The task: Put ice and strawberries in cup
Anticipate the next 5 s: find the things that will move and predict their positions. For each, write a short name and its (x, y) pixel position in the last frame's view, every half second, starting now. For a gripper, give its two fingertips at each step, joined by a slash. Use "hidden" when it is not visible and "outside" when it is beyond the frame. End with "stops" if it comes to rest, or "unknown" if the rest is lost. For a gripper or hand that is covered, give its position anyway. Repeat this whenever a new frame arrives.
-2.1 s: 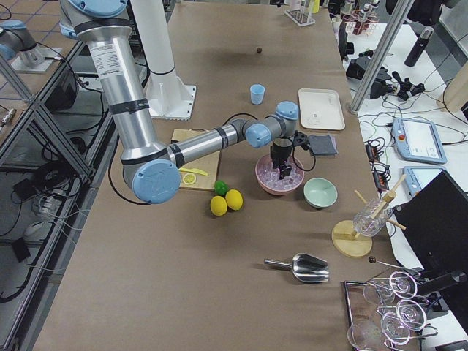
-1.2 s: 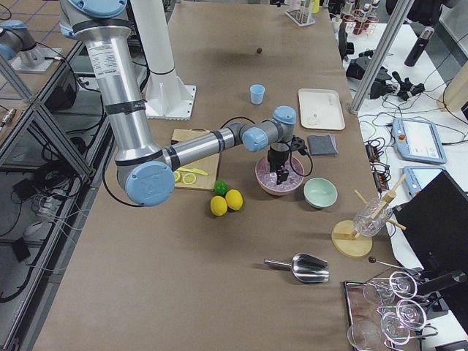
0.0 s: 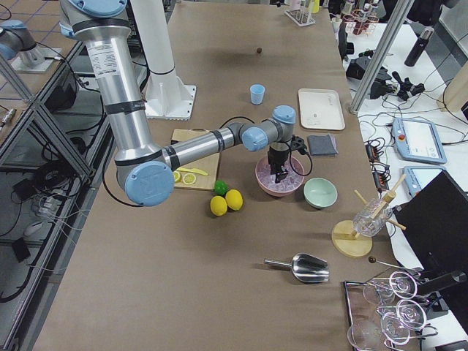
clear ice cube: (277, 177) (277, 177) (277, 177) (277, 177) (282, 163) (286, 137) (279, 104) (268, 83) (266, 84) (264, 84) (262, 85)
robot's right gripper: (273, 175)/(277, 182) (273, 174)/(278, 180) (275, 172)/(277, 175) (275, 173)/(277, 176) (278, 166)/(280, 170) (288, 132)/(290, 135) (280, 96)/(281, 99) (262, 74)/(262, 77) (258, 74)/(258, 77) (263, 79)/(263, 82) (260, 82)/(260, 85)

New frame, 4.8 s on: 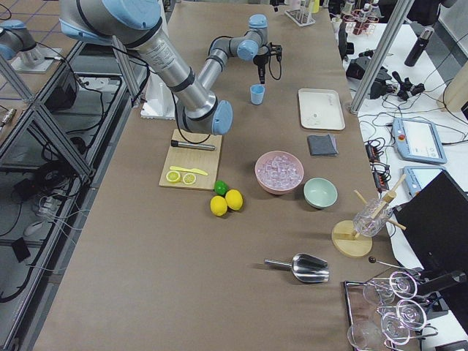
robot's left gripper: (276, 6)/(275, 12) (276, 7)/(275, 13) (276, 8)/(275, 13) (278, 9)/(277, 15) (279, 12)/(278, 17) (276, 21)/(274, 27) (274, 33)/(271, 39) (269, 40)/(267, 46) (265, 46)/(261, 52) stops
robot's right gripper: (262, 81)/(262, 84) (258, 85)/(258, 87) (259, 82)/(259, 89) (276, 75)/(276, 88) (302, 99)/(306, 114) (308, 132)/(314, 150) (292, 152)/(299, 172) (282, 155)/(289, 175) stops

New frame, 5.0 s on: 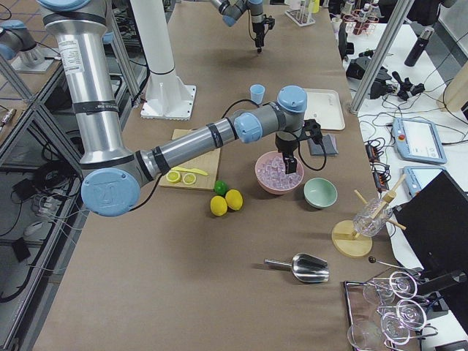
small dark red strawberry: (259, 50) (260, 47) (262, 44) (264, 45) (266, 56) (261, 68) (254, 79) hidden hidden hidden hidden
robot's left gripper: (261, 47)/(258, 52) (261, 49)/(259, 52) (260, 48)/(259, 50) (268, 40)/(267, 43) (269, 53)/(268, 56) (255, 74)/(254, 77) (253, 83)/(252, 86) (257, 83)/(256, 86) (258, 85)/(257, 89) (260, 80)/(256, 89) (271, 61)/(269, 68)

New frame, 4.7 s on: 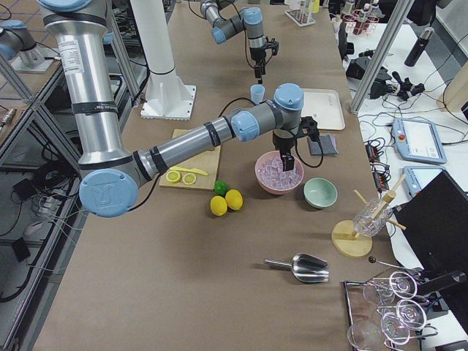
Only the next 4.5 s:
robot's left gripper: (263, 76)/(260, 84) (276, 51)/(274, 58) (289, 21)/(286, 29) outside/(281, 2) outside outside outside outside outside outside
robot's right gripper: (278, 150)/(285, 170) (279, 150)/(286, 169) (280, 149)/(287, 168) (282, 151)/(289, 170) (289, 144)/(296, 163) (292, 147)/(299, 167) (292, 149)/(299, 169) (295, 149)/(302, 168) (297, 145)/(305, 164) (301, 139)/(309, 158)

